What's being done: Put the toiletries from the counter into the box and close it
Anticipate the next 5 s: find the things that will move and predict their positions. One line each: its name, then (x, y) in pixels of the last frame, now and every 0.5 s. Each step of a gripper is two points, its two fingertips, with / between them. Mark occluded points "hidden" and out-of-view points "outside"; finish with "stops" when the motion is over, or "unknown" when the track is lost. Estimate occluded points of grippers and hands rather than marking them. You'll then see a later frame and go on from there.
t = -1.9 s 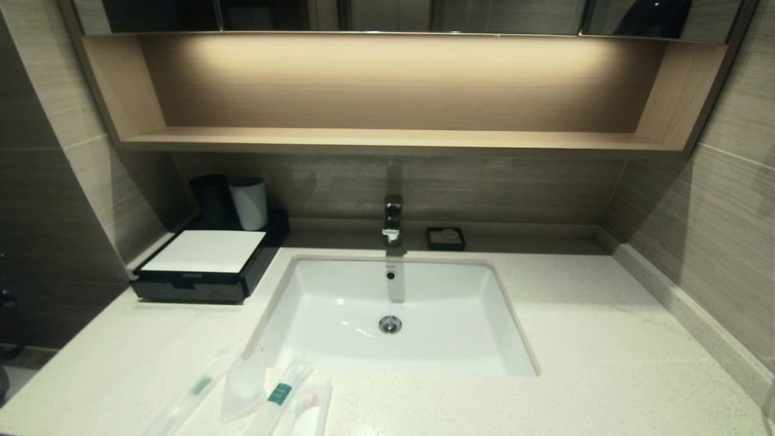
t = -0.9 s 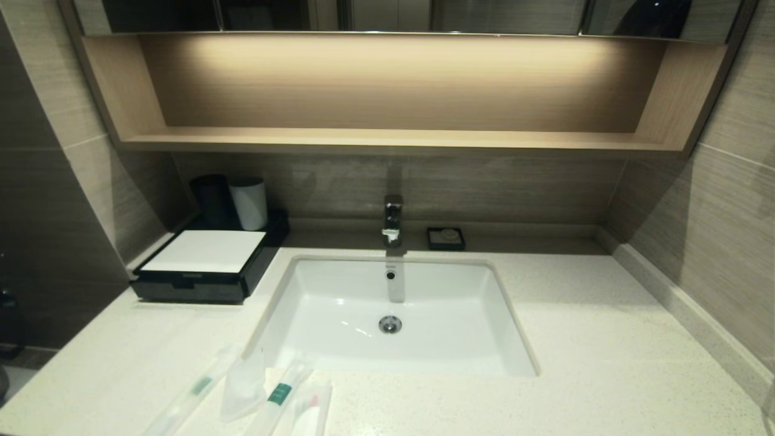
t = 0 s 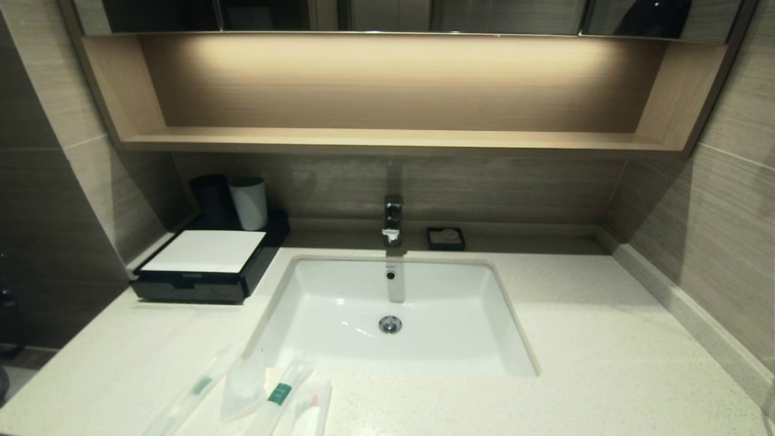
robot's left gripper: outside outside outside (62, 392)/(64, 392) (117, 342)/(119, 342) (133, 331)/(135, 331) (117, 324)/(119, 324) (133, 312)/(135, 312) (151, 301)/(153, 301) (167, 293)/(168, 293) (169, 297)/(170, 297)

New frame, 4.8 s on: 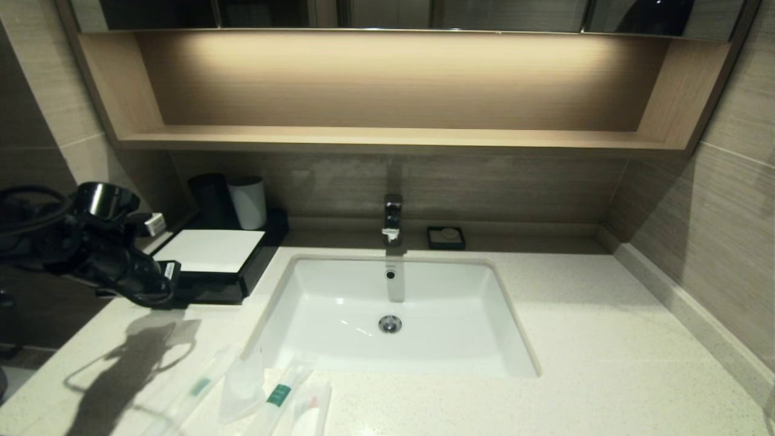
black box drawer: (201, 271) (201, 271) (201, 271) (201, 271) (201, 271) (196, 279) (185, 292) (176, 302) (169, 310) (164, 316) (162, 319)
robot's left gripper: (168, 294)/(170, 294) (168, 296)/(169, 296) (171, 294)/(173, 294) (176, 290)/(178, 290) (179, 285)/(180, 285) (178, 290)/(179, 290) (159, 320)/(160, 320) (140, 329)/(141, 329) (123, 346)/(124, 346) (113, 353)/(114, 354) (121, 328)/(122, 329)

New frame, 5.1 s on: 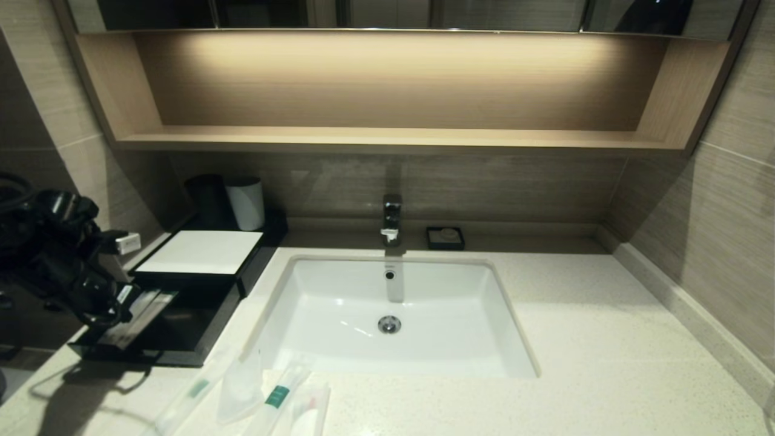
robot's left gripper: (122, 323)/(123, 323) (111, 303)/(112, 303) (115, 277)/(117, 277) (121, 343)/(123, 344) (110, 389)/(112, 389) (129, 388)/(162, 397) (162, 369)/(212, 381) (189, 368)/(242, 383) (186, 374)/(243, 392) (103, 423)/outside (103, 434)/outside

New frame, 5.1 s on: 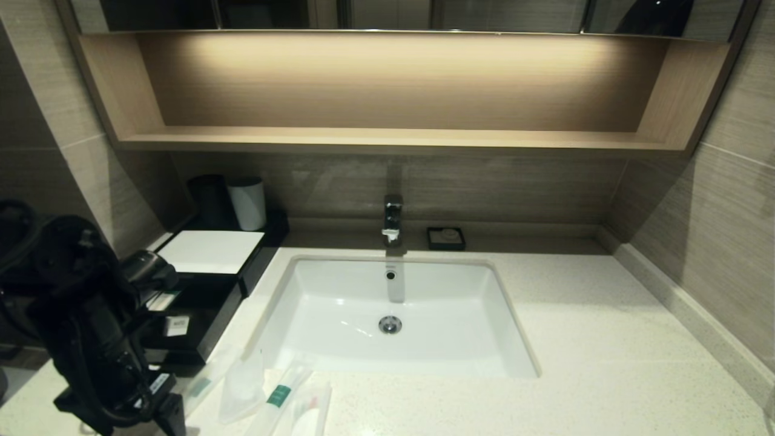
toiletry packet with light green label: (190, 396) (190, 396) (190, 396) (190, 395) (191, 393) (190, 382) (166, 351) (134, 332) (110, 345) (98, 358) (102, 347)
robot's left gripper: (104, 435)/outside (112, 432)/outside (115, 434)/outside (129, 435)/outside outside (156, 429)/(161, 431) (144, 383)/(150, 383) (112, 368)/(119, 367) (95, 378)/(103, 375) (70, 400)/(78, 398) (72, 388)/(80, 386)

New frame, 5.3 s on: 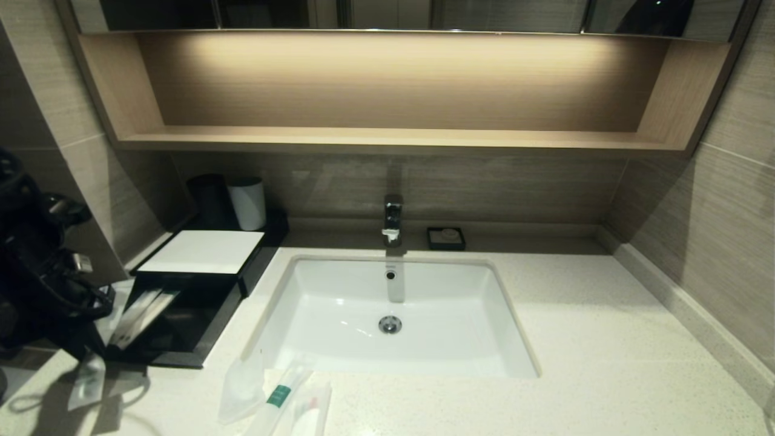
toiletry packet with light green label: (104, 339) (118, 334) (127, 332) (131, 325) (134, 318) (142, 322) stops
robot's left gripper: (89, 362)/(97, 359) (105, 348)/(112, 346) (111, 357)/(117, 354) (122, 343)/(128, 341) (126, 334)/(132, 332) (139, 339)/(144, 337) (139, 339)/(145, 336) (134, 333)/(139, 331) (136, 326)/(142, 324) (135, 328)/(143, 325) (116, 331)/(160, 315)

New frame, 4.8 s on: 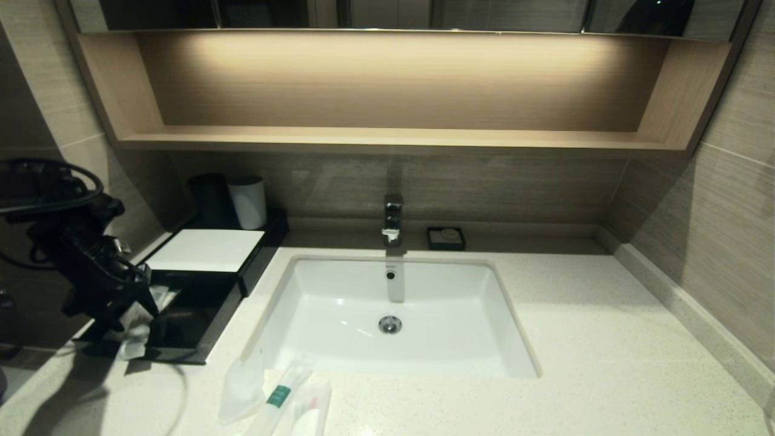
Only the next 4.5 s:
toiletry packet with light green label: (144, 321) (144, 321) (144, 321) (144, 321) (144, 321) (144, 321) (145, 319) (148, 316) (156, 314) (159, 314)
robot's left gripper: (122, 331)/(155, 318) (102, 333)/(159, 312) (64, 355)/(130, 333) (92, 384)/(94, 384) (98, 388)/(100, 387) (103, 384)/(105, 383) (115, 371)/(116, 371) (119, 360)/(121, 359) (128, 341)/(130, 341) (115, 355)/(117, 354)

